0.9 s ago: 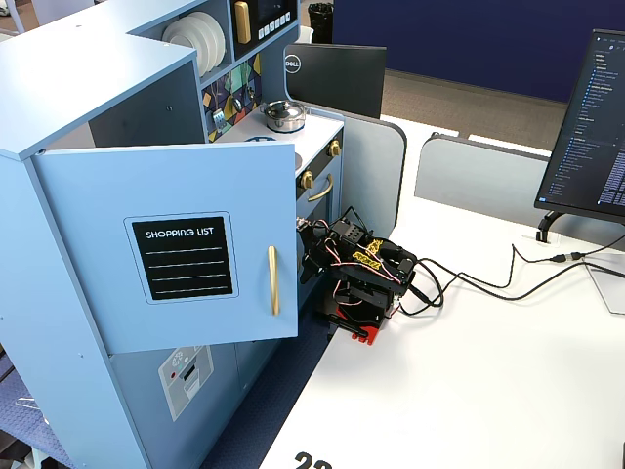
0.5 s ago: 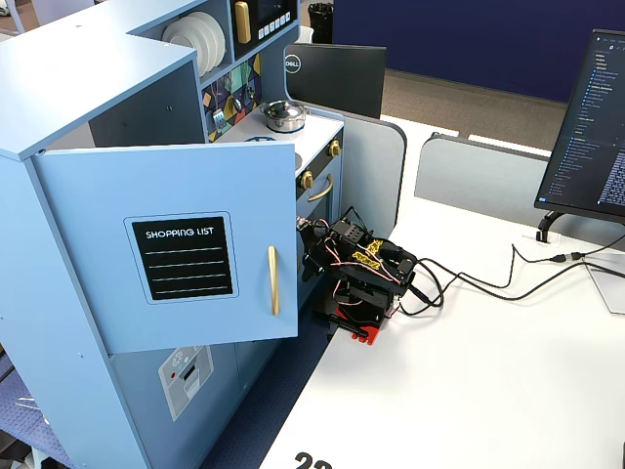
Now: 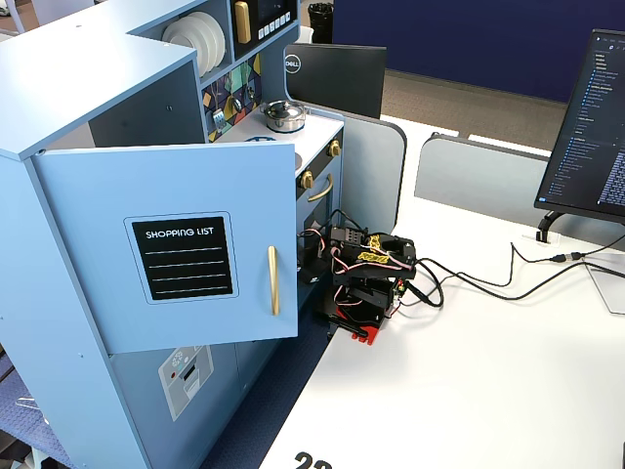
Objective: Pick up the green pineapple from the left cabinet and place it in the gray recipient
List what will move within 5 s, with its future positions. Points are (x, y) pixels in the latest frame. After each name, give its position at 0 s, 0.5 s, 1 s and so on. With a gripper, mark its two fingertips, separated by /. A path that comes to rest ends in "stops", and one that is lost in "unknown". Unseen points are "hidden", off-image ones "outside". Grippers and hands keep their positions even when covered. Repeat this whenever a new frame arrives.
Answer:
green toy pineapple: hidden hidden hidden hidden hidden hidden hidden (266, 149) (239, 140) hidden hidden
black robot gripper: (292, 305)/(290, 297) (266, 286)/(263, 273) (240, 279)/(236, 255) (218, 273)/(216, 249) (207, 268)/(206, 248) (208, 256)/(210, 242) (234, 208)/(241, 195) (260, 159)/(273, 148) (233, 151)/(249, 140) (229, 180)/(248, 166) (257, 230)/(266, 219)

